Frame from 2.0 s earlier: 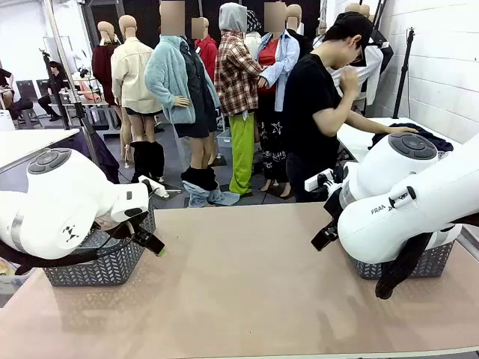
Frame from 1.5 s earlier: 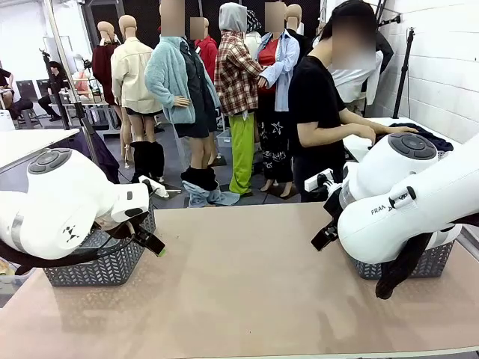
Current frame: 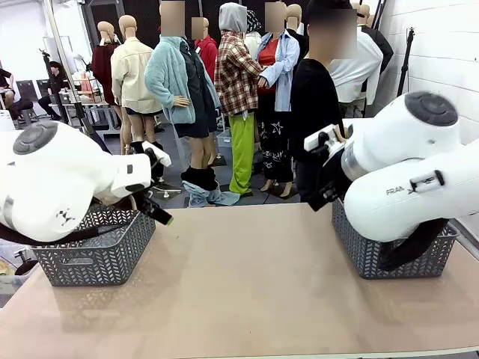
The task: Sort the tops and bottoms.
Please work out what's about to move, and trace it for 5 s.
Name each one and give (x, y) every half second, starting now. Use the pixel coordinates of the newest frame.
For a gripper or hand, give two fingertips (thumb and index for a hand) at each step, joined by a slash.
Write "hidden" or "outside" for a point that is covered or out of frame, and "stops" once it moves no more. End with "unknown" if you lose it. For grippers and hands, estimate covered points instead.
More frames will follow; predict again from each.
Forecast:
green drawstring shorts: hidden (391, 150) (391, 150) (392, 150) (392, 150) (392, 150) (392, 150) (387, 150) (378, 150) (368, 150) (350, 152)
navy blue garment: hidden (394, 136) (394, 136) (394, 136) (394, 136) (394, 136) (394, 136) (390, 136) (382, 136) (373, 136) (359, 138)
white perforated plastic basket: hidden (398, 154) (398, 154) (398, 154) (398, 154) (398, 154) (398, 154) (393, 154) (384, 154) (373, 154) (354, 155)
hand on the left: outside (402, 150)/(410, 155) (402, 150)/(411, 155) (403, 150)/(412, 155) (403, 150)/(412, 156) (403, 150)/(412, 156) (403, 150)/(412, 156) (398, 150)/(407, 157) (389, 151)/(398, 158) (376, 151)/(386, 159) (346, 150)/(356, 160)
robot's left gripper: (170, 221)/(148, 204) (120, 146)/(90, 130) (22, 136)/outside outside outside outside outside stops
robot's right gripper: (340, 189)/(313, 207) (417, 133)/(379, 145) outside outside outside outside outside outside stops

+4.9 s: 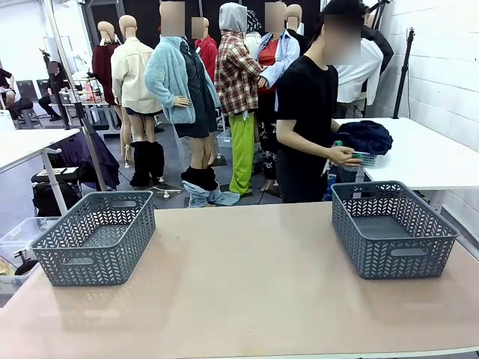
green drawstring shorts: (354, 151) (333, 153) (277, 165) (242, 175) (243, 184) (239, 185) (237, 184) (236, 183) (241, 203) (243, 225) (242, 216)
black garment: hidden hidden hidden hidden hidden hidden hidden (241, 188) (251, 227) (268, 244) (265, 242)
navy blue garment: (362, 138) (347, 140) (287, 152) (249, 163) (253, 175) (251, 183) (254, 192) (258, 201) (266, 237) (268, 257) (268, 257)
white perforated plastic basket: (358, 155) (339, 158) (281, 169) (243, 180) (247, 192) (246, 195) (245, 192) (244, 188) (242, 195) (242, 221) (239, 202)
hand on the left: (352, 150)/(362, 159) (322, 150)/(330, 161) (254, 154)/(253, 165) (211, 158)/(205, 170) (210, 168)/(204, 180) (204, 176)/(200, 189) (201, 182)/(197, 193) (199, 187)/(194, 196) (192, 199)/(192, 207) (200, 207)/(191, 221) (195, 191)/(188, 210)
hand on the right: outside outside outside (289, 160)/(283, 179) (297, 175)/(291, 191) (292, 171)/(292, 185) (295, 171)/(294, 185) (300, 172)/(297, 187) (295, 180)/(297, 192) (284, 198)/(292, 216) (282, 177)/(290, 193)

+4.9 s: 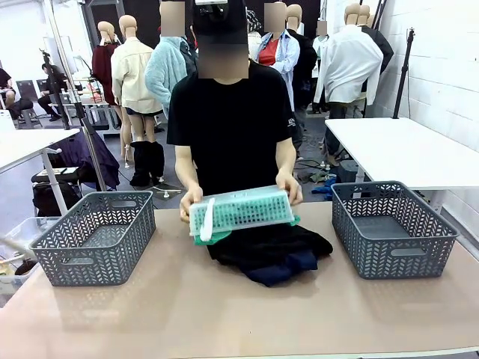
white perforated plastic basket: (241, 212) (234, 161) (251, 143) (256, 150) (244, 152) (248, 164) (245, 165) (245, 165) (287, 157) (331, 149) (373, 144)
hand on the left: (198, 200)/(189, 218) (183, 159)/(184, 176) (207, 134)/(209, 144) (214, 124)/(225, 139) (205, 136)/(207, 148) (206, 146)/(209, 157) (206, 150)/(210, 159) (206, 150)/(208, 159) (246, 142)/(250, 152) (317, 137)/(325, 150) (379, 136)/(389, 149)
hand on the right: (281, 186)/(291, 202) (283, 140)/(287, 158) (302, 132)/(301, 145) (293, 132)/(298, 150) (281, 131)/(286, 142) (282, 144)/(287, 153) (278, 142)/(284, 152) (274, 141)/(282, 151) (308, 137)/(317, 146) (334, 132)/(346, 137) (359, 128)/(373, 131)

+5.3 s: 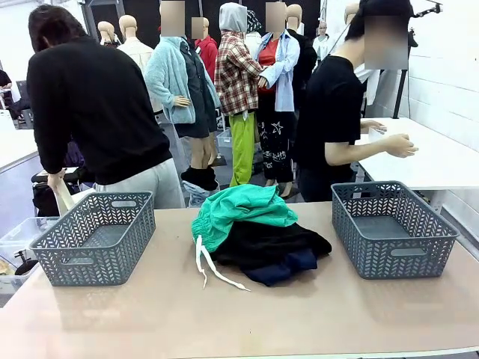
white perforated plastic basket: (396, 144) (404, 148) (401, 153) stops
hand on the left: (408, 137)/(418, 149) (416, 145)/(427, 154) (421, 150)/(421, 158) (337, 173)/(338, 177) (282, 185)/(278, 192) (250, 188)/(247, 196) (228, 192)/(225, 199) (222, 199)/(219, 208) (215, 204)/(212, 213) (209, 205)/(206, 213) (208, 206)/(205, 213)
hand on the right: (374, 126)/(386, 130) (384, 132)/(397, 135) (384, 135)/(398, 133) (390, 123)/(394, 129) (351, 153)/(355, 158) (326, 173)/(330, 178) (307, 191)/(312, 196) (301, 205)/(306, 211) (307, 205)/(311, 212) (294, 205)/(298, 212) (289, 205)/(293, 212)
robot's left gripper: outside outside outside outside outside outside outside outside outside (28, 136)/outside (118, 180)/(95, 168)

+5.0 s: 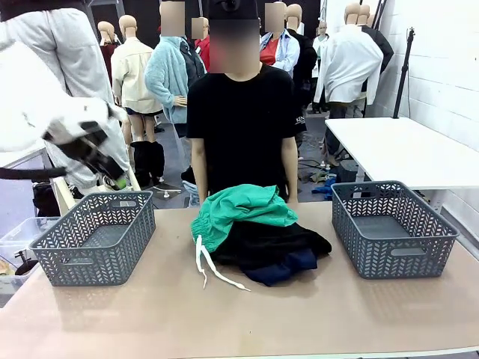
green drawstring shorts: (239, 214) (239, 214) (239, 214) (239, 214) (239, 214) (239, 214) (239, 214) (239, 214) (239, 213) (239, 212) (240, 183)
robot's left gripper: (118, 180)/(95, 168) (140, 201)/(120, 187) (138, 200)/(118, 185) (172, 186)/(157, 171) (219, 191)/(212, 177) (235, 196)/(230, 183) (241, 208)/(236, 192) (238, 211)/(234, 197) (239, 209)/(237, 202) (239, 205)/(239, 205) (242, 172)/(242, 172)

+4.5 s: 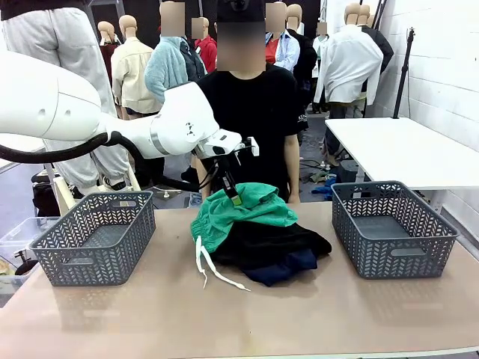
green drawstring shorts: (239, 212) (240, 183) (241, 153) (246, 127) (253, 103) (252, 103) (252, 103) (252, 104) (252, 106) (252, 104) (271, 107)
hand on the right: (290, 205)/(293, 212) outside outside outside (290, 204)/(295, 211) (317, 187)/(324, 197) (345, 169)/(353, 184) (365, 155)/(375, 172) (360, 155)/(369, 172) (359, 156)/(367, 174) (363, 154)/(371, 172)
robot's left gripper: (239, 205)/(239, 205) (242, 172)/(242, 172) (235, 104)/(235, 104) (243, 24)/(243, 24) (245, 3)/(244, 2) (246, 7)/(245, 6) (246, 7)/(245, 6) (246, 7)/(245, 6) (246, 7)/(245, 6) (246, 7)/(245, 6) (265, 7)/(265, 7)

